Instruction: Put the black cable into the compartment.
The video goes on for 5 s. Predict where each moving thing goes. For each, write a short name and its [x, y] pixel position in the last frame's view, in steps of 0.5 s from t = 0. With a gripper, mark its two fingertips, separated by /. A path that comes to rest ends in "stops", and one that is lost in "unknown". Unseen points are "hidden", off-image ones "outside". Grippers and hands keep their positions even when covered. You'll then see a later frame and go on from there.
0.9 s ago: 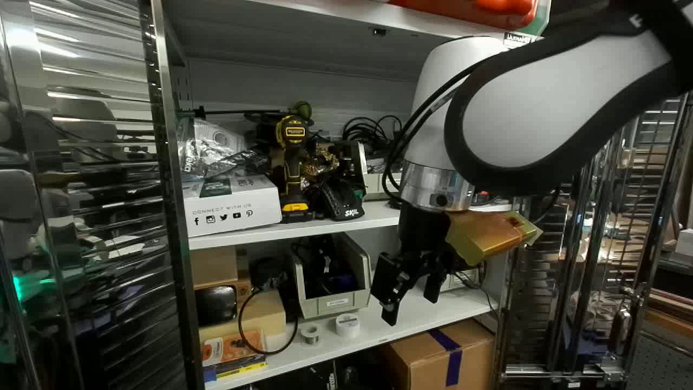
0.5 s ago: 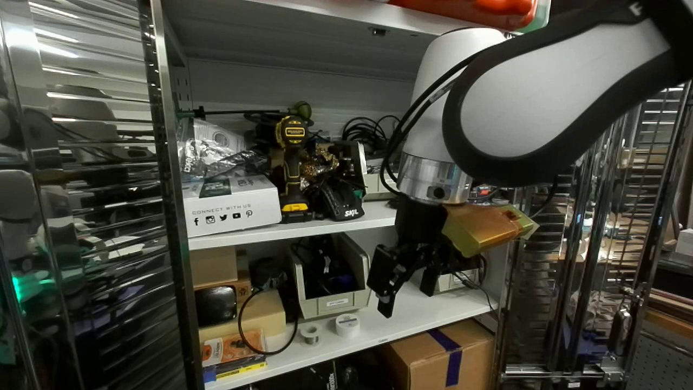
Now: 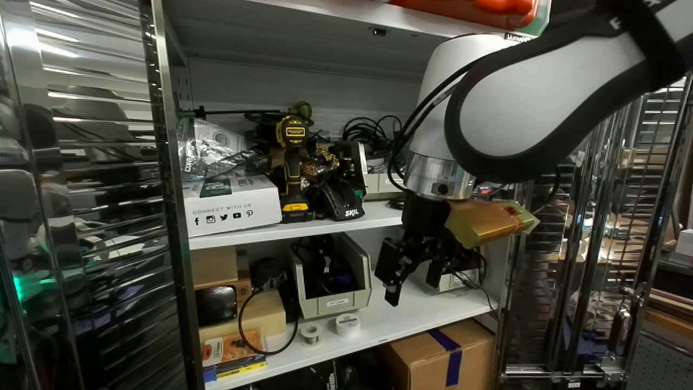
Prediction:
black coiled cable: [418, 204] [418, 204] [418, 204] [418, 204] [418, 204] [420, 205] [414, 205] [396, 201] [401, 185] [407, 169] [401, 158]
gripper: [429, 284]/[392, 301] [449, 224]/[414, 231] [452, 201]/[418, 203] [453, 194]/[418, 192] [456, 210]/[423, 205] [449, 215]/[426, 210] [441, 216]/[432, 215] [423, 208]/[416, 208] [437, 170]/[430, 171] [450, 160]/[443, 161] [440, 151]/[434, 150]

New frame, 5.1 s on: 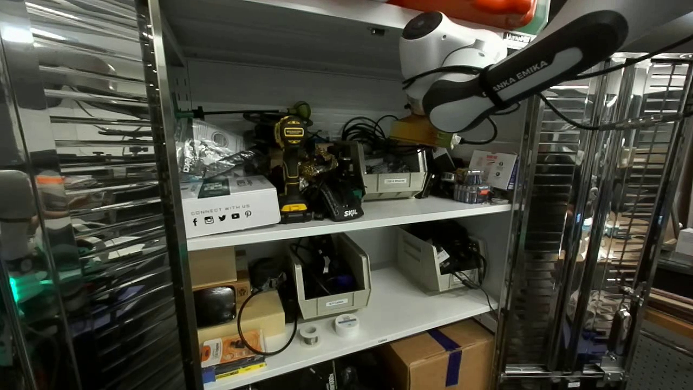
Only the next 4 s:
black coiled cable: [397, 156] [387, 162] stops
gripper: [435, 149]/[429, 148] [413, 148]/[408, 146] [400, 146]/[395, 144] [392, 154]/[380, 151] [393, 146]/[365, 140] [393, 144]/[363, 140] [400, 167]/[364, 167] [424, 193]/[381, 188] [495, 179]/[449, 167]

